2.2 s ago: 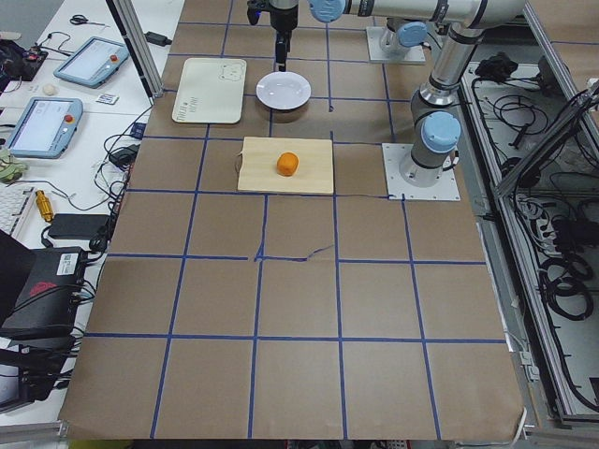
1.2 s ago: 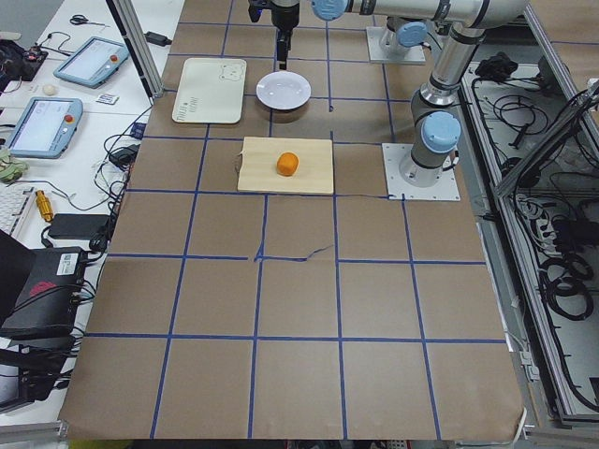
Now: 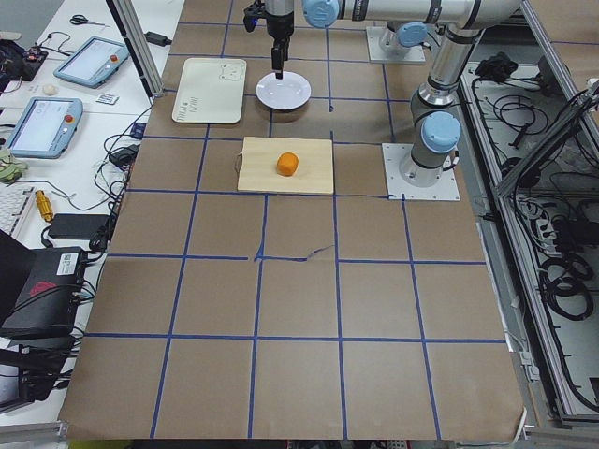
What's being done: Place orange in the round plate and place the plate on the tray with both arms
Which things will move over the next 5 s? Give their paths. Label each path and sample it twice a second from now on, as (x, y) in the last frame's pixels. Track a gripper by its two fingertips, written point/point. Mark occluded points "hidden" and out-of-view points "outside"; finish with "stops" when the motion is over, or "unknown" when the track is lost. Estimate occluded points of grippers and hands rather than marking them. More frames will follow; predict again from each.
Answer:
orange: (287, 164) (287, 164) (287, 164) (287, 164) (284, 157) (279, 148) (280, 130) (287, 102) (291, 82) (289, 86) (287, 89)
robot's left gripper: (280, 79)/(285, 62) (276, 110)/(283, 92) (283, 148)/(290, 130) (282, 168)/(289, 150) (283, 173)/(290, 158) (280, 169)/(285, 155) (275, 131)/(276, 118) (289, 97)/(287, 85) (291, 89)/(289, 78) (287, 95)/(285, 82) (281, 85)/(279, 69)

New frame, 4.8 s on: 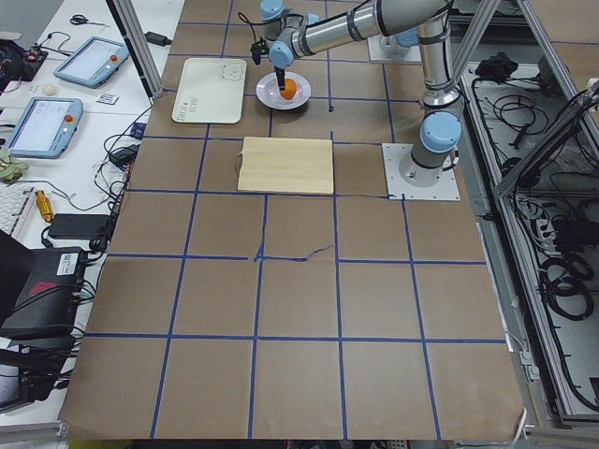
orange: (287, 89) (287, 89) (287, 89) (287, 89) (287, 89) (287, 89) (287, 89) (287, 89) (285, 89) (276, 89) (267, 90)
round white plate: (284, 91) (284, 91) (284, 91) (284, 91) (284, 91) (284, 91) (284, 91) (284, 91) (282, 90) (276, 87) (270, 84)
robot's left gripper: (284, 90)/(282, 75) (280, 70)/(279, 53) (288, 48)/(289, 30) (290, 56)/(293, 38) (285, 67)/(287, 49) stops
robot's right gripper: outside (269, 2)/outside (278, 46)/(280, 41) (281, 72)/(283, 67) (284, 77)/(286, 72) (286, 81)/(288, 76) (287, 83)/(288, 78) (287, 83)/(288, 80) (286, 82)/(287, 81) (285, 80)/(285, 80) (274, 73)/(275, 72)

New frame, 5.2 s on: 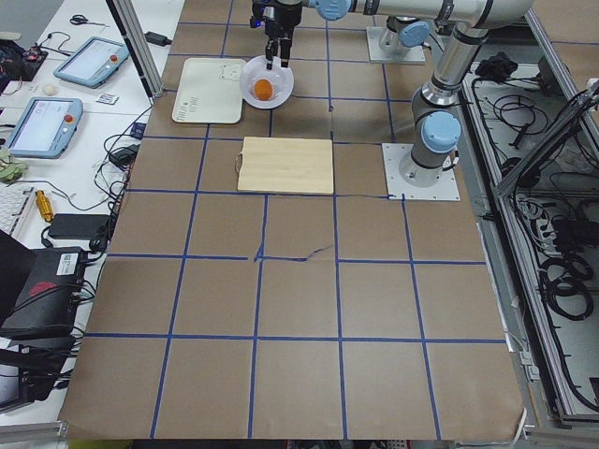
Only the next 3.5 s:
orange: (263, 90) (249, 79) (223, 79) (209, 81) (208, 85) (207, 88) (210, 88) (212, 87)
round white plate: (267, 82) (253, 72) (227, 73) (214, 76) (213, 80) stops
robot's right gripper: (270, 69)/(270, 69) (259, 60)/(259, 60) (231, 55)/(232, 55) (219, 65)/(219, 65) (218, 69)/(219, 69) (216, 64)/(220, 64) (220, 41)/(226, 33) (243, 7)/outside

